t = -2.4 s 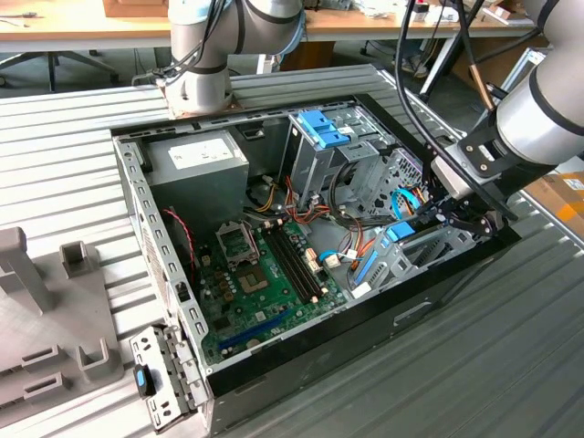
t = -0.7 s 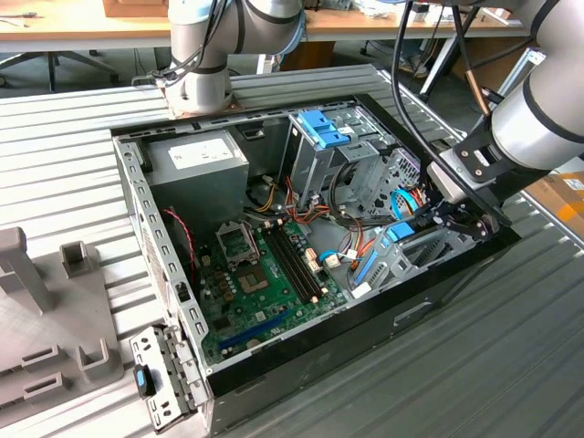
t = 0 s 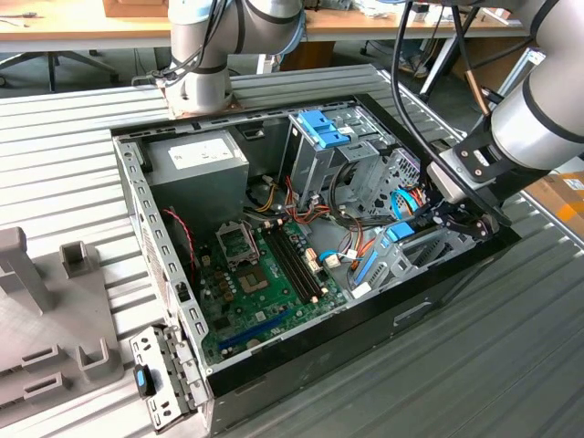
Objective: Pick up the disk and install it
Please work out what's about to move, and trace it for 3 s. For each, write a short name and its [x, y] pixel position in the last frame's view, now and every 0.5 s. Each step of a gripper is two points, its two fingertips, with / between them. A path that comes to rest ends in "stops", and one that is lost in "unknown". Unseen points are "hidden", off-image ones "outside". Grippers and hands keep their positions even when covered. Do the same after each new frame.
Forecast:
black power cable connector: [421, 218] [421, 218] [421, 218] [422, 216] [426, 212] [431, 205] [435, 200]
gripper: [425, 216]/[427, 220] [425, 216]/[427, 220] [423, 215]/[428, 222] [423, 210]/[432, 223] [425, 207]/[434, 220] [429, 202]/[438, 215] [433, 193]/[442, 207]

